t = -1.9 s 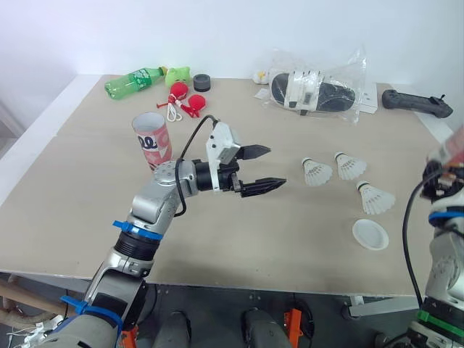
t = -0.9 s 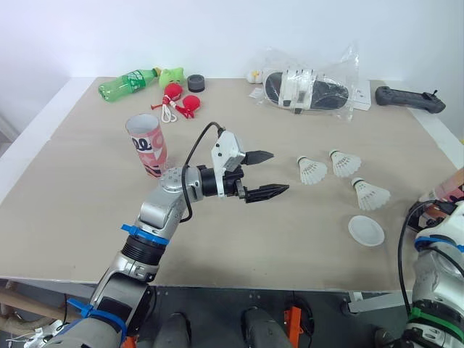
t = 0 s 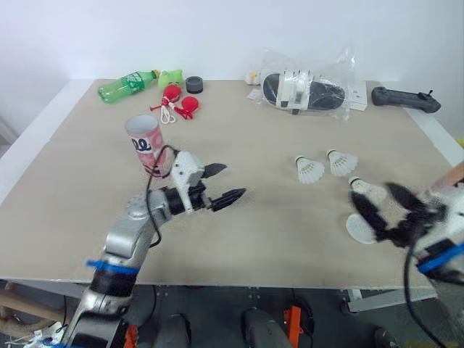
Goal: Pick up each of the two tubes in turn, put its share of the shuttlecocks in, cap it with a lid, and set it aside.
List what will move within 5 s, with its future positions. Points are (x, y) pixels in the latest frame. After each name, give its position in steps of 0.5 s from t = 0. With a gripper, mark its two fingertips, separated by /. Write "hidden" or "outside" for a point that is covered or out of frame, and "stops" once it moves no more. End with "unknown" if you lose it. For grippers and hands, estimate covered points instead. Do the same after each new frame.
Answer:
pink tube with dark lettering: (149, 146) (156, 144) (159, 143) (156, 141) (155, 139) (156, 136) (199, 159) (204, 187) (207, 187) (208, 187) (210, 186)
white shuttlecock: (311, 170) hidden hidden hidden (316, 172) (316, 172) (316, 172) (316, 172) (316, 172) (289, 172) (263, 171)
left gripper: (227, 166)/(246, 190) (172, 178)/(202, 187) (141, 179)/(175, 180) (144, 166)/(176, 167) (147, 156)/(177, 159) (147, 154)/(178, 157) (194, 171)/(204, 191) (188, 195)/(194, 217) (189, 195)/(194, 218) (191, 195)/(196, 218) (193, 194)/(198, 217)
right gripper: (351, 192)/(386, 183) (281, 196)/(299, 173) (237, 195)/(247, 164) (234, 184)/(247, 156) (232, 178)/(248, 151) (233, 178)/(249, 152) (302, 164)/(327, 146) (294, 181)/(325, 176) (284, 174)/(316, 171) (272, 177)/(294, 174) (260, 181)/(272, 176)

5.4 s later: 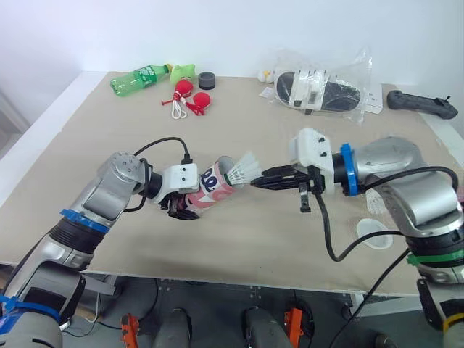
pink tube with dark lettering: (212, 186) (213, 186) (214, 186) (216, 186) (216, 186) (217, 186) stops
left gripper: (195, 194)/(200, 217) (196, 194)/(201, 217) (197, 194)/(202, 217) (197, 194)/(203, 217) (198, 194)/(203, 217) (198, 194)/(204, 217) (200, 194)/(206, 217) stops
right gripper: (250, 183)/(254, 178) (286, 194)/(302, 187) (323, 205)/(350, 196) (347, 207)/(379, 199) (352, 198)/(378, 193) (358, 189)/(377, 187) (346, 180)/(364, 174) (323, 172)/(343, 156) (300, 163)/(321, 138) (303, 162)/(327, 142) (323, 167)/(352, 161)

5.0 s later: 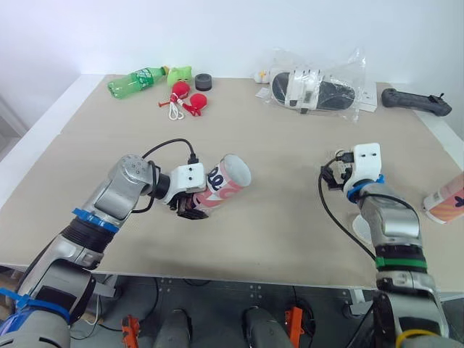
pink tube with dark lettering: (220, 184) (219, 184) (219, 183) (220, 183) (220, 183) (220, 183) (220, 183) (230, 173) (244, 172) (246, 191) (246, 192)
white shuttlecock: (350, 163) (342, 151) (312, 133) (264, 152) (237, 169) hidden hidden hidden (248, 155) (247, 174) (247, 175)
left gripper: (203, 193)/(209, 216) (202, 192)/(208, 216) (202, 192)/(208, 215) (203, 192)/(209, 215) (204, 191)/(210, 214) (204, 191)/(210, 214) (204, 191)/(210, 214) (217, 185)/(225, 208) (240, 184)/(251, 207) (248, 199)/(259, 222) (248, 199)/(259, 223)
right gripper: (323, 167)/(352, 161) (327, 153)/(341, 150) (303, 143)/(307, 140) (261, 165)/(261, 152) (235, 182)/(233, 165) (225, 182)/(224, 173) (222, 176)/(221, 172) (251, 164)/(251, 160) (308, 175)/(312, 161) (347, 208)/(354, 179) (357, 211)/(362, 187)

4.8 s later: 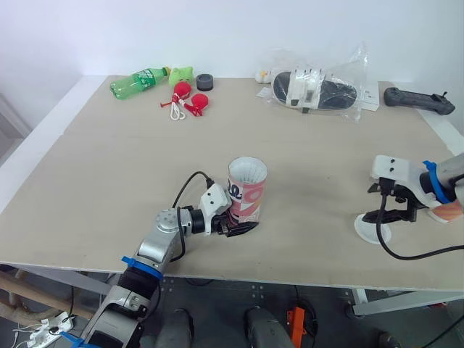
round white lid: (373, 229) (358, 210) (343, 191) (328, 173) (289, 166) (258, 162) (259, 166) (260, 169) stops
right gripper: (362, 219)/(368, 191) (350, 199)/(355, 180) (339, 179)/(341, 168) (327, 159)/(328, 156) (286, 153)/(287, 149) (253, 149)/(254, 144) (254, 152)/(255, 147) (255, 156)/(256, 151) (255, 164)/(254, 154) (256, 165)/(249, 137) (250, 170)/(247, 160)

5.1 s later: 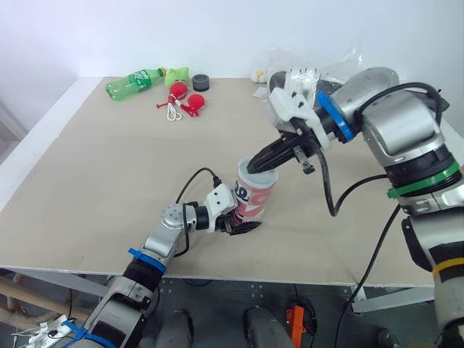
pink tube with dark lettering: (254, 194) (254, 194) (251, 194) (248, 195) (245, 195) (243, 194) (241, 192) (241, 190) (293, 170) (382, 152) (396, 162)
round white lid: (258, 172) (257, 174) (254, 175) (250, 176) (247, 176) (245, 174) (243, 172) (243, 171) (301, 152) (397, 132) (414, 144)
left gripper: (251, 200)/(262, 223) (251, 200)/(262, 223) (248, 200)/(259, 225) (245, 200)/(257, 226) (240, 200)/(252, 227) (228, 202)/(239, 230) (215, 205)/(227, 232) (207, 206)/(219, 233) (217, 188)/(232, 215) (241, 158)/(260, 185) (248, 163)/(266, 191)
right gripper: (248, 172)/(247, 167) (249, 178)/(247, 173) (256, 189)/(259, 177) (263, 201)/(271, 181) (265, 211)/(278, 185) (247, 212)/(265, 190) (229, 214)/(252, 195) (218, 213)/(244, 196) (265, 188)/(293, 178) (348, 164)/(377, 162) (357, 173)/(386, 173)

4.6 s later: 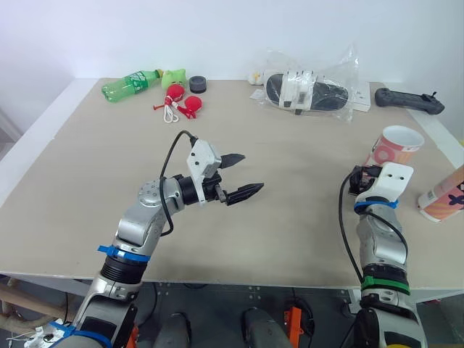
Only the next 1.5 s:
pink tube with dark lettering: (389, 156) (397, 163) (386, 170) (385, 173)
round white lid: (403, 137) (417, 146) (401, 148) (408, 150)
left gripper: (245, 157)/(264, 184) (249, 165)/(266, 193) (241, 171)/(257, 199) (238, 172)/(254, 200)
right gripper: (355, 168)/(384, 167) (357, 175)/(387, 174) (354, 181)/(384, 181) (350, 189)/(384, 187)

